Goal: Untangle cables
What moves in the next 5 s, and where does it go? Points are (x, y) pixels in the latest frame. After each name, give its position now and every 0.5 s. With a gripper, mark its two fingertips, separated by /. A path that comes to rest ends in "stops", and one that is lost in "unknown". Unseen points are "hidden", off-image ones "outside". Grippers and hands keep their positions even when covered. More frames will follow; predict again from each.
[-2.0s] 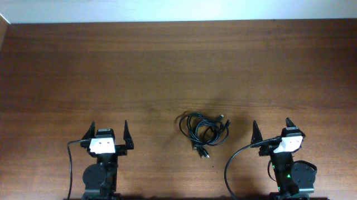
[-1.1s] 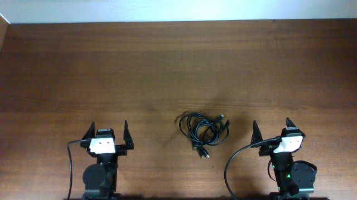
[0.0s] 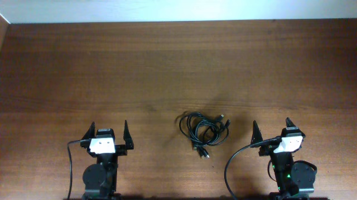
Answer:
robot's left gripper: (95, 123)/(125, 121) (95, 123)/(125, 121) (95, 123)/(125, 121) (97, 122)/(127, 122) (96, 129)/(128, 130) (100, 130)/(131, 134) (103, 121)/(134, 124) (127, 124)/(155, 131) (145, 126)/(170, 132) (158, 124)/(183, 126) (170, 114)/(196, 116)

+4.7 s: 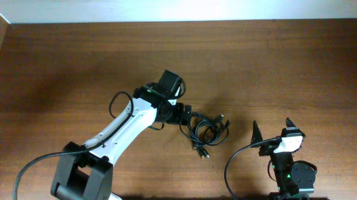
tangled black cable bundle: (204, 131) (204, 131) (204, 131) (203, 133) (202, 131) (203, 123) (204, 116) (213, 121) (222, 127) (221, 138) (216, 150)
robot's left gripper: (162, 118)/(188, 120) (169, 119)/(194, 120) (167, 119)/(190, 120) (184, 124)/(186, 125) (186, 120)/(187, 120) (187, 98)/(187, 98) (191, 105)/(191, 105) (196, 103)/(196, 103) (211, 108)/(211, 108) (205, 114)/(205, 114) (204, 128)/(204, 128)
robot's right gripper: (255, 121)/(285, 119) (255, 121)/(285, 119) (255, 121)/(285, 119) (255, 121)/(285, 119) (255, 121)/(285, 119) (255, 121)/(285, 119) (255, 121)/(285, 119) (255, 125)/(285, 120) (265, 133)/(300, 125) (256, 141)/(288, 124) (239, 143)/(262, 119)

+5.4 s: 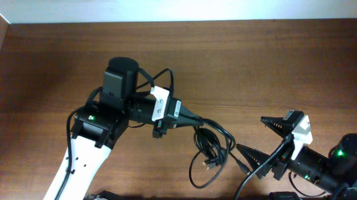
tangled black cable bundle: (213, 147) (211, 143) (209, 142) (214, 144) (211, 127) (207, 109) (209, 96) (217, 89) (225, 83) (229, 80) (225, 83)
robot's left gripper: (202, 122)/(202, 122) (199, 118)/(199, 118) (199, 118)/(199, 118) (206, 120)/(206, 120) (214, 130)/(214, 130) (201, 93)/(201, 93) (195, 78)/(195, 78) (195, 63)/(195, 63) (205, 61)/(205, 61) (211, 61)/(211, 61) (204, 65)/(204, 65)
robot's right gripper: (238, 144)/(260, 119) (237, 144)/(258, 118) (233, 136)/(250, 113) (231, 138)/(247, 114) (252, 111)/(281, 100) (253, 113)/(283, 105) (235, 129)/(256, 113) (236, 114)/(253, 110) (234, 91)/(245, 100) (234, 90)/(238, 94) (237, 91)/(237, 91)

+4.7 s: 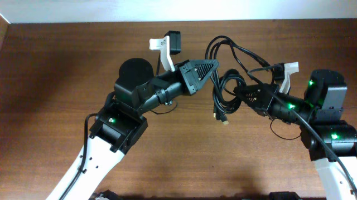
tangled black cable bundle: (230, 79) (221, 85) (212, 93) (206, 100) (212, 99) (205, 91) (212, 80) (220, 73) (237, 89) (234, 97) (240, 75)
robot's left gripper: (216, 63)/(216, 63) (197, 69)/(197, 69) (189, 89)/(189, 89) (188, 93)/(188, 93) (205, 92)/(205, 92) (186, 77)/(186, 77) (200, 69)/(200, 69) (203, 61)/(203, 61) (225, 74)/(225, 74) (220, 79)/(220, 79) (198, 84)/(222, 83)
robot's right gripper: (236, 91)/(237, 92) (239, 87)/(239, 87) (246, 76)/(246, 76) (254, 71)/(257, 72) (244, 87)/(262, 88) (263, 93)/(284, 95) (250, 114)/(258, 98) (237, 122)/(242, 104) (236, 109)/(240, 93) (238, 101)/(238, 101) (242, 83)/(242, 82)

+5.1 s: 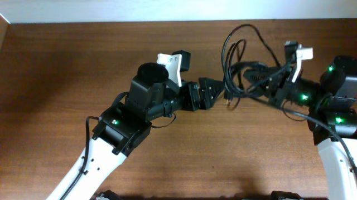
tangled black cable bundle: (242, 69) (253, 53) (252, 51) (252, 53) (250, 53) (242, 52) (237, 70) (235, 87) (236, 90) (226, 89) (218, 84)
robot's left gripper: (198, 86)/(223, 85) (212, 91)/(234, 82) (240, 89)/(257, 77) (237, 76)/(249, 63) (248, 69)/(251, 66) (244, 66)/(245, 65) (217, 86)/(219, 86) (222, 93)/(223, 93) (224, 95)/(225, 95) (210, 92)/(211, 92) (199, 88)/(200, 87)
robot's right gripper: (246, 73)/(246, 73) (258, 53)/(258, 53) (255, 53)/(255, 53) (254, 54)/(254, 54) (253, 55)/(253, 55) (250, 55)/(252, 58) (239, 80)/(247, 79) (239, 92)/(247, 88) (243, 91)/(243, 91) (243, 99)/(243, 99) (248, 108)/(248, 108)

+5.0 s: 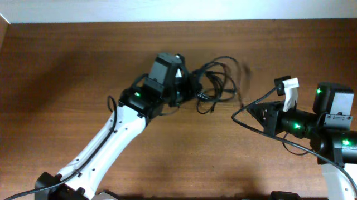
tangled black cable bundle: (218, 84) (224, 84) (239, 101) (235, 96) (232, 91) (227, 83) (228, 88) (229, 109) (232, 123) (238, 125) (241, 123)
robot's left gripper: (199, 88)/(200, 87) (207, 86)/(208, 86) (226, 97)/(227, 98) (227, 94)/(228, 94) (213, 89)/(214, 88) (207, 79)/(208, 78) (214, 86)/(215, 87) (214, 105)/(214, 106) (223, 117)/(223, 118) (226, 114)/(227, 115) (236, 115)/(236, 116)
robot's right gripper: (248, 108)/(248, 108) (245, 109)/(252, 105) (242, 104)/(250, 99) (246, 101)/(246, 101) (245, 103)/(246, 103) (243, 114)/(254, 110) (243, 112)/(255, 106) (242, 117)/(254, 102) (240, 116)/(254, 97) (238, 119)/(249, 99) (239, 115)/(240, 110)

